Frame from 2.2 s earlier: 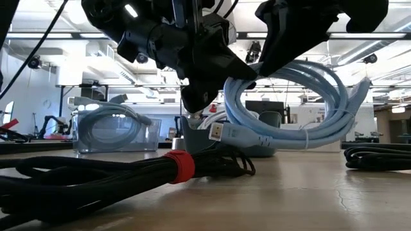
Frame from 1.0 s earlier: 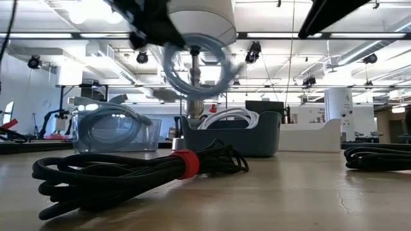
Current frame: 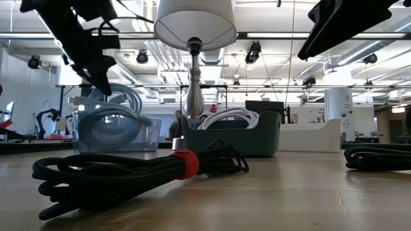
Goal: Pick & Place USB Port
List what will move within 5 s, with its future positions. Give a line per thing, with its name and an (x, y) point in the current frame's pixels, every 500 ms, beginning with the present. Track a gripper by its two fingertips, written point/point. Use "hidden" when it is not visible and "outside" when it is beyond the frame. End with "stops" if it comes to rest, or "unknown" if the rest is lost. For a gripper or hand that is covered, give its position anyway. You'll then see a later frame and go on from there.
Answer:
light blue coiled cable: (112, 110) (103, 123) (104, 125) stops
black bundled cable: (389, 158) (389, 158) (389, 158) (389, 158) (380, 144) (357, 108) (335, 72) (310, 74) (311, 107) hidden hidden
robot's left gripper: (107, 91)/(108, 91) (103, 96)/(105, 98) (110, 94)/(116, 97) (140, 76)/(147, 76) (147, 73)/(153, 70) (147, 73)/(153, 70) (144, 82)/(150, 80) (161, 65)/(165, 57) (174, 52)/(174, 43) (187, 71)/(188, 65) (189, 71)/(189, 65)
robot's right gripper: (308, 54)/(301, 57) (307, 52)/(299, 55) (325, 55)/(313, 63) (382, 124)/(360, 127) (388, 170)/(367, 166) (377, 138)/(376, 138) (306, 69)/(305, 69) (289, 73)/(289, 73) (291, 108)/(291, 108) (290, 138)/(290, 137) (290, 139)/(291, 137)

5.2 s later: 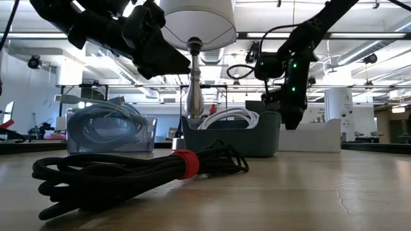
black cable with red strap: (139, 178) (139, 178) (139, 178) (139, 178) (119, 180) (150, 166) (206, 120) (263, 73) (302, 67) (308, 105) (309, 127)
robot's right gripper: (289, 136)/(290, 133) (286, 100)/(287, 100) (273, 60)/(268, 65) (244, 93)/(233, 95) (217, 159)/(207, 157) (251, 176)/(246, 174) (309, 117)/(308, 117) (308, 68)/(308, 68) (327, 73)/(327, 73) (330, 106)/(330, 106) (327, 127)/(328, 126)

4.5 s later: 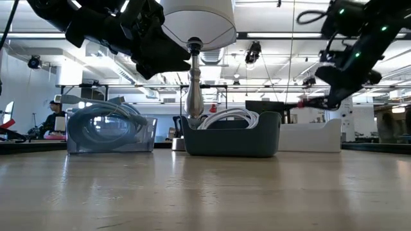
black cable with red strap: (308, 105) (309, 127) (307, 133) hidden hidden hidden hidden hidden hidden hidden hidden
loosely looped black cable: hidden hidden hidden hidden hidden hidden hidden hidden (3, 132) (46, 107) (119, 65)
robot's left gripper: (189, 67)/(190, 58) (189, 67)/(190, 58) (189, 67)/(190, 58) (189, 67)/(190, 58) (186, 64)/(184, 55) (98, 55)/(85, 43) outside outside outside outside (117, 74)/(117, 73)
robot's right gripper: (330, 106)/(330, 106) (327, 127)/(328, 126) (323, 132)/(325, 131) (314, 118)/(318, 117) (307, 116)/(310, 116) (276, 76)/(278, 79) (264, 58)/(266, 63) (265, 59)/(266, 62) (266, 62)/(268, 66) (258, 57)/(259, 62) (237, 45)/(234, 53)

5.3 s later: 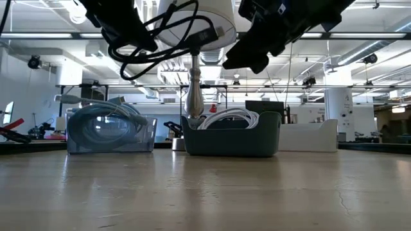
loosely looped black cable: (162, 40) (164, 60) (171, 72) (181, 58) (182, 62) (189, 51) (192, 51) (199, 62) (230, 69) (274, 61) (300, 70)
robot's left gripper: (156, 47)/(156, 46) (156, 66)/(156, 65) (163, 78)/(163, 77) (175, 62)/(175, 62) (175, 69)/(175, 68) (182, 56)/(182, 56) (183, 54)/(183, 54) (183, 60)/(184, 59) (185, 58)/(186, 57) (184, 59)/(186, 57) (187, 56)/(189, 54)
robot's right gripper: (228, 57)/(225, 66) (213, 6)/(207, 14) (191, 30)/(186, 32) (207, 56)/(201, 59) (215, 27)/(208, 36) (216, 38)/(210, 45) (215, 43)/(213, 46) (222, 59)/(222, 59) (246, 62)/(246, 62) (287, 50)/(287, 50) (309, 72)/(309, 72)

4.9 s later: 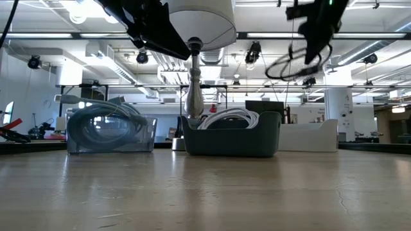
loosely looped black cable: (299, 62) (304, 102) (307, 117) (308, 123) stops
robot's left gripper: (187, 57)/(189, 54) (192, 50)/(194, 47) (192, 50)/(194, 47) (192, 50)/(194, 47) (192, 50)/(194, 47) (192, 50)/(194, 48) (192, 50)/(194, 47) (192, 50)/(194, 47) (192, 50)/(194, 47) (190, 54)/(192, 52) (190, 53)/(193, 51)
robot's right gripper: (306, 63)/(306, 63) (304, 108)/(304, 108) (312, 121)/(313, 120) (307, 118)/(309, 115) (335, 85)/(338, 86) outside outside outside outside outside (298, 64)/(297, 65)

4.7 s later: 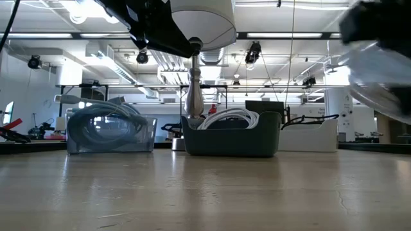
white coiled cable: (389, 82) (243, 47) (225, 103) (235, 103) (244, 117) (246, 125) (245, 129) stops
robot's left gripper: (190, 54)/(192, 52) (190, 54)/(193, 51) (190, 53)/(193, 51) (188, 57)/(190, 55) (189, 57)/(191, 54) (189, 56)/(191, 54) (189, 55)/(191, 52) (169, 8)/(170, 3) (138, 28)/(137, 24) (117, 42)/(115, 39) (109, 44)/(106, 41)
robot's right gripper: outside (262, 50)/(262, 50) (245, 94)/(246, 93) (255, 93)/(256, 92) (261, 103)/(263, 102) (260, 105)/(265, 101) (260, 75)/(264, 72) (301, 51)/(300, 52) (313, 35)/(311, 40) (328, 34)/(325, 38) (333, 37)/(329, 40)

